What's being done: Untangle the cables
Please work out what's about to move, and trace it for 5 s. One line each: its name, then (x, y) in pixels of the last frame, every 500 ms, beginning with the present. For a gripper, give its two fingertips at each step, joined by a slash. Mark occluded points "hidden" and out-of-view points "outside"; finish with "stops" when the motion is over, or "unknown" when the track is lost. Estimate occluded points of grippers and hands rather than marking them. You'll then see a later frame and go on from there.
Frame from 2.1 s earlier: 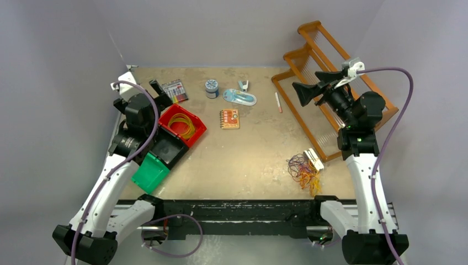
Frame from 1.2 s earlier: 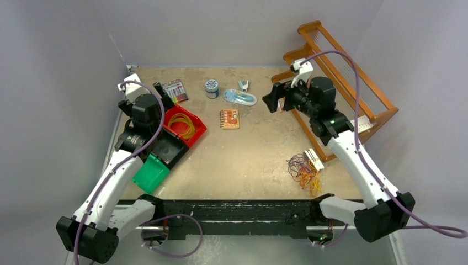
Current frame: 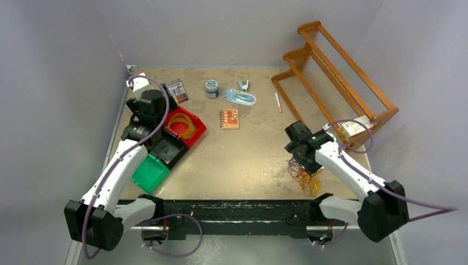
yellow cable: (312, 180) (312, 180) (306, 176) (289, 159) (271, 138) stops
orange cable: (305, 176) (305, 176) (296, 173) (279, 158) (264, 141) stops
dark purple cable: (298, 166) (298, 167) (287, 164) (270, 151) (254, 142) stops
robot's right gripper: (293, 153)/(308, 169) (293, 159)/(308, 174) (288, 159)/(293, 163) (271, 145)/(273, 146) (245, 124)/(250, 124) (258, 112)/(272, 112) (277, 118)/(291, 121) (275, 114)/(284, 117) (278, 126)/(289, 128) (280, 132)/(288, 132) (271, 131)/(277, 131)

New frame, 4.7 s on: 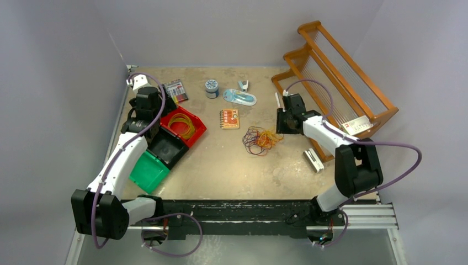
yellow cable: (271, 138) (270, 139) (269, 140) (270, 138) (269, 139) (261, 141) (257, 140) stops
orange cable: (264, 141) (264, 142) (264, 142) (264, 142) (264, 143) (256, 145) (251, 146) stops
dark purple cable: (254, 141) (254, 141) (254, 141) (254, 141) (254, 141) (247, 143) (243, 144) stops
robot's left gripper: (153, 110)/(171, 101) (153, 110)/(171, 101) (153, 110)/(171, 101) (153, 110)/(171, 101) (153, 110)/(171, 101) (165, 111)/(183, 104) (172, 112)/(189, 106) stops
robot's right gripper: (278, 131)/(285, 131) (267, 132)/(272, 132) (246, 137)/(250, 137) (257, 114)/(275, 116) (262, 132)/(279, 136) (239, 138)/(254, 139) (251, 121)/(269, 121) (257, 121)/(270, 127) (258, 120)/(265, 128) (258, 122)/(263, 130) (256, 122)/(260, 127)

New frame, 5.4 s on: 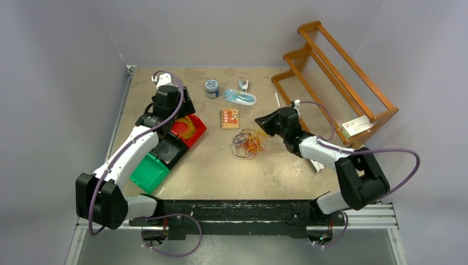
yellow cable: (257, 138) (256, 136) (255, 133) (254, 132) (254, 132) (254, 131) (253, 125) (254, 115) (259, 98) (274, 86) (285, 78)
robot's left gripper: (174, 110)/(192, 105) (181, 106)/(200, 101) (214, 108)/(230, 115) (236, 116)/(251, 129) (244, 109)/(256, 117) (253, 114)/(260, 119) (257, 124)/(261, 127) (254, 135)/(257, 137) (255, 137)/(256, 138) stops
robot's right gripper: (256, 120)/(256, 120) (251, 111)/(251, 111) (249, 107)/(249, 107) (248, 108)/(248, 108) (247, 109)/(247, 109) (245, 107)/(245, 107) (245, 95)/(245, 95) (249, 71)/(249, 71) (266, 45)/(266, 45) (288, 27)/(288, 27) (329, 9)/(329, 9)

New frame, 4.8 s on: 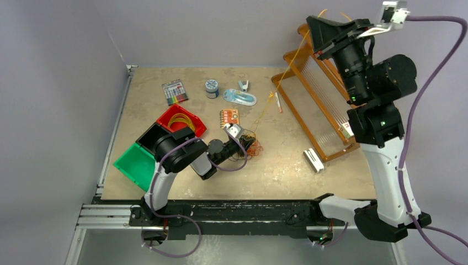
yellow cable: (282, 79) (289, 75) (296, 71) (303, 71) (310, 90) (286, 76) (279, 84) (272, 85) (272, 89) stops
robot's left gripper: (255, 138)/(256, 139) (254, 141)/(255, 142) (254, 140)/(255, 141) (251, 122)/(258, 129) (241, 121)/(250, 129) (245, 111)/(254, 121) (248, 111)/(256, 120) (255, 117)/(256, 118) (252, 116)/(257, 119) (249, 114)/(256, 118) (249, 114)/(256, 118)
robot's right gripper: (312, 15)/(312, 15) outside outside (331, 11)/(331, 11) (318, 27)/(318, 27) (294, 40)/(294, 40) (282, 43)/(282, 43) (277, 46)/(277, 46) stops

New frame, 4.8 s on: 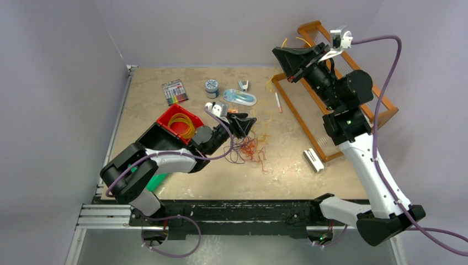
yellow cable: (271, 89) (270, 90) (270, 90) (270, 90) (268, 88) (265, 82) (249, 81) (215, 92) (195, 106) (193, 109) (190, 109)
robot's left gripper: (248, 114)/(256, 118) (254, 120)/(255, 120) (254, 119)/(254, 119) (251, 116)/(257, 119) (255, 118)/(260, 120) (254, 117)/(254, 117) (212, 98)/(213, 98) (172, 110)/(172, 110) (170, 119)/(171, 119) (169, 122)/(173, 119) (157, 118)/(163, 114)
robot's right gripper: (275, 47)/(275, 47) (274, 48)/(274, 48) (274, 49)/(274, 49) (274, 49)/(274, 49) (273, 50)/(273, 50) (272, 52)/(272, 52) (251, 61)/(251, 61) (214, 75)/(214, 75) (204, 86)/(204, 86) (198, 83)/(198, 83) (194, 77)/(194, 77)

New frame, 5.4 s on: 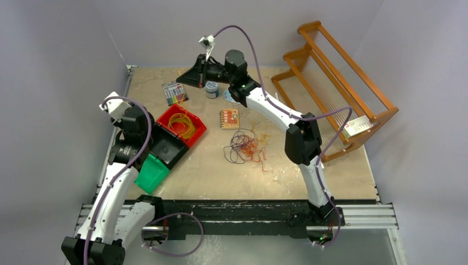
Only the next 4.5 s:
yellow cable: (181, 112) (181, 117) (181, 120) (181, 123) (181, 125) stops
robot's left gripper: (133, 119)/(140, 113) (130, 122)/(137, 115) (130, 123)/(138, 116) (130, 123)/(138, 117) (130, 123)/(138, 117) (130, 123)/(138, 117) (130, 123)/(138, 117) (131, 123)/(138, 117) (130, 124)/(140, 116) (154, 119)/(165, 113)
robot's right gripper: (176, 81)/(176, 81) (170, 90)/(170, 90) (173, 104)/(173, 104) (175, 113)/(175, 113) (169, 117)/(169, 117) (169, 119)/(169, 119) (174, 131)/(174, 131) (173, 131)/(174, 130) (173, 120)/(177, 117) (201, 111)/(208, 108)

